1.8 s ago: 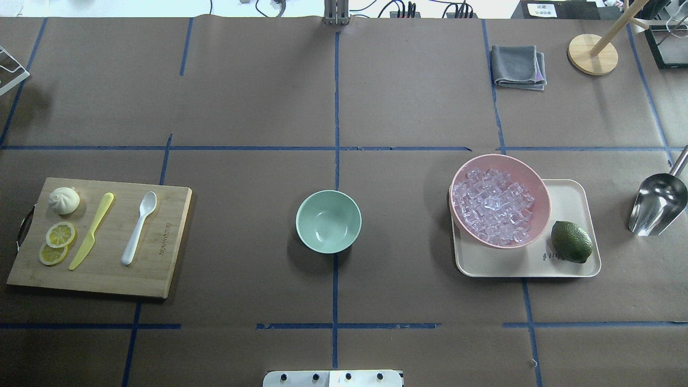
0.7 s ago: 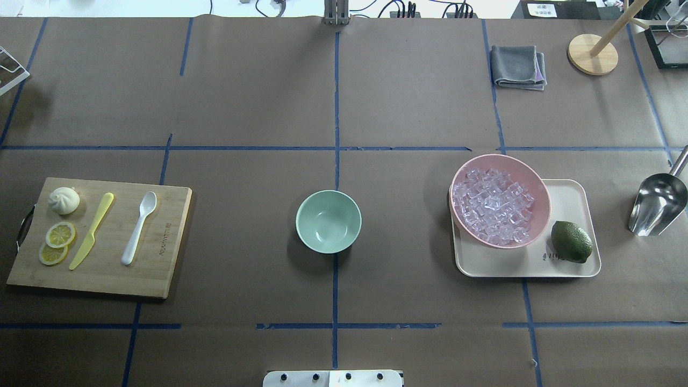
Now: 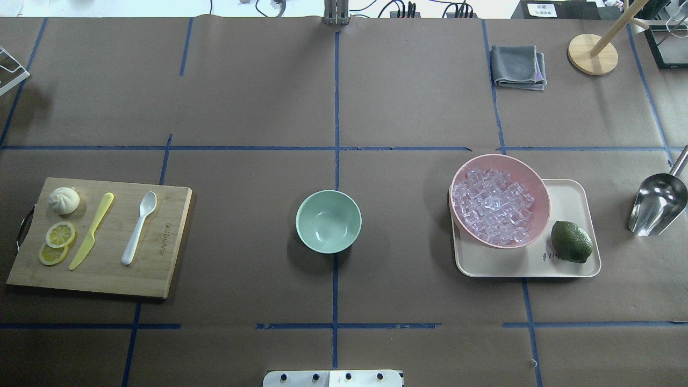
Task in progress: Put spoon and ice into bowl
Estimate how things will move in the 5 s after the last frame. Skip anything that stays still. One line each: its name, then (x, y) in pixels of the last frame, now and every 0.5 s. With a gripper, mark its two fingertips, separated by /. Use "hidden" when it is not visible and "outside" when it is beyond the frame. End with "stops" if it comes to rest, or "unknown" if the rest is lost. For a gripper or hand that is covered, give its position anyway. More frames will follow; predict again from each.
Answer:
white plastic spoon: (140, 226) (140, 226) (140, 226) (140, 226) (140, 226) (140, 226) (140, 226) (140, 226) (139, 226) (145, 226) (172, 226)
robot's left gripper: outside outside outside/(8, 189) (69, 196)/(107, 204) (112, 201)/(147, 212) (122, 208)/(154, 218) (127, 212)/(151, 220) (130, 216)/(153, 223) (133, 218)/(152, 224) (142, 221)/(147, 223) (175, 219)/(181, 220)

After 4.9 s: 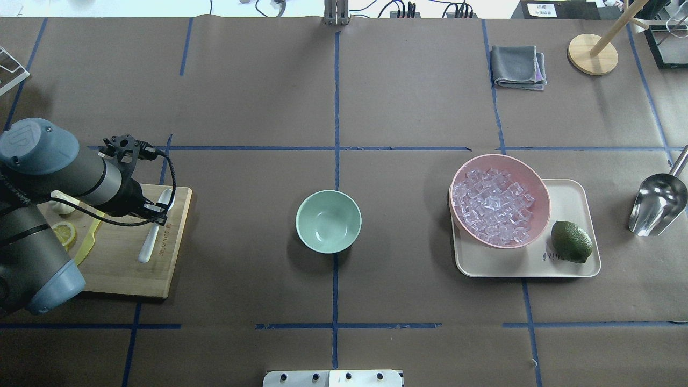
white plastic spoon: (156, 224) (215, 232) (275, 241) (317, 241) (325, 240) (328, 233) stops
robot's left gripper: (160, 219)/(165, 220) (230, 226)/(236, 226) (287, 232)/(294, 233) (316, 232)/(322, 232) (315, 234)/(337, 235) (299, 217)/(329, 217) (218, 192)/(248, 194) (129, 184)/(159, 189) (113, 184)/(144, 190) stops
robot's right gripper: outside outside outside outside outside (671, 168)/outside (564, 157)/(602, 159) (485, 174)/(525, 182) (469, 189)/(508, 195) (470, 195)/(508, 201) (473, 199)/(506, 204)

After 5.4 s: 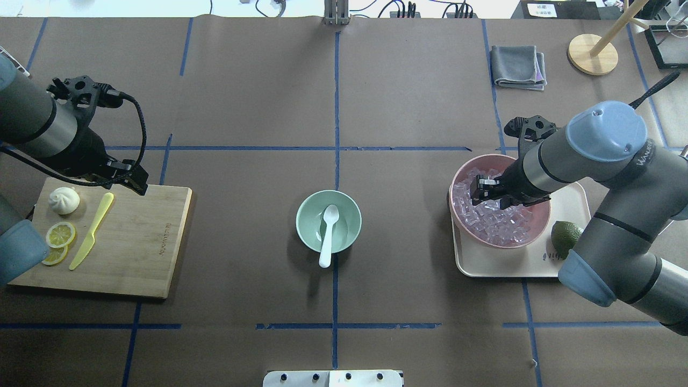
clear ice cube: (479, 199) (486, 201) (437, 204) (386, 208) (342, 212) (333, 218) (336, 225) stops
robot's left gripper: (112, 184)/(144, 190) (112, 184)/(144, 190) (99, 186)/(131, 191) (62, 180)/(99, 188) (52, 178)/(96, 188) (52, 178)/(97, 188) (51, 178)/(97, 188) (47, 181)/(93, 191) (11, 185)/(57, 198) outside outside
robot's right gripper: (477, 201)/(500, 205) (485, 205)/(496, 206) (448, 198)/(459, 200) (370, 207)/(381, 210) (333, 210)/(345, 214) (332, 215)/(343, 218) (326, 213)/(348, 219) (345, 194)/(385, 208) (481, 169)/(524, 180) (643, 170)/(685, 167) outside

